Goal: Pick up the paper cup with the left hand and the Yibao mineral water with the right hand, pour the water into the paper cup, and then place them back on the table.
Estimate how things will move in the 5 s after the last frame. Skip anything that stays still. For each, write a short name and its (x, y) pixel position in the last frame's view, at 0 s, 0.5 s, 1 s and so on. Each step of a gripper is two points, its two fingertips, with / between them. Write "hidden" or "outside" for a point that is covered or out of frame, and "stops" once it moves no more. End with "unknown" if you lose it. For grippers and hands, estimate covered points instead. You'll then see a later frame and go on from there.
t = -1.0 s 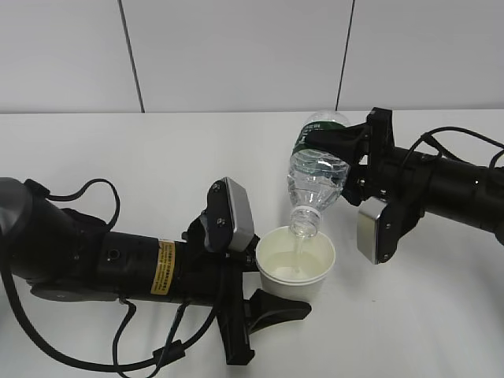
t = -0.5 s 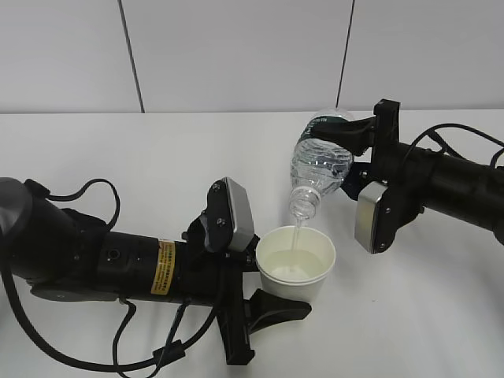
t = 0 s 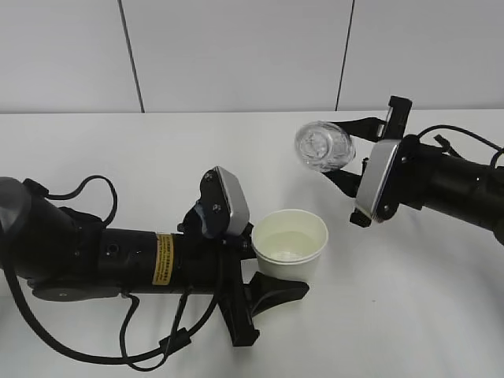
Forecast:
white paper cup: (290, 247) (284, 228) (254, 201) (227, 191) (211, 193) (216, 203) (215, 208) (212, 209) stops
clear water bottle with green label: (325, 146) (344, 115) (342, 137) (338, 168) (334, 193) stops
robot's left gripper: (289, 256)/(301, 287) (285, 236)/(299, 264) (250, 200)/(266, 223) (219, 192)/(238, 209) (210, 197)/(230, 213) (216, 210)/(238, 230) (199, 210)/(229, 232) (171, 217)/(200, 240) (134, 208)/(165, 230) (31, 207)/(74, 224) outside/(38, 258)
robot's right gripper: (314, 157)/(323, 128) (324, 136)/(342, 117) (322, 160)/(340, 144) (318, 196)/(334, 181) (316, 209)/(331, 194) (313, 217)/(335, 195) (312, 232)/(339, 204) (334, 249)/(366, 220) (357, 241)/(394, 215) (374, 213)/(414, 190) (409, 197)/(453, 178)

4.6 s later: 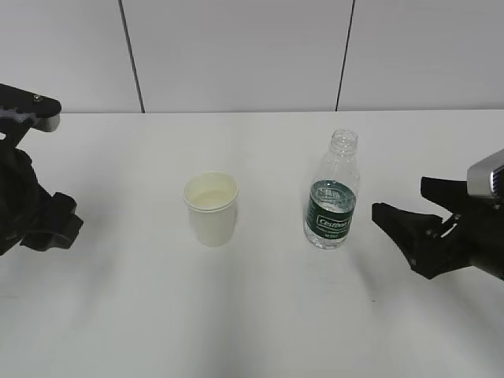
robot's left gripper: (22, 217)/(66, 235) outside/(13, 269) outside stops
robot's right gripper: (380, 210)/(420, 188) (425, 186)/(472, 168) (403, 141)/(441, 131) (385, 145)/(414, 134) (395, 134)/(425, 120) (398, 128)/(428, 112) (415, 102)/(453, 89) (432, 86)/(476, 72) outside outside outside

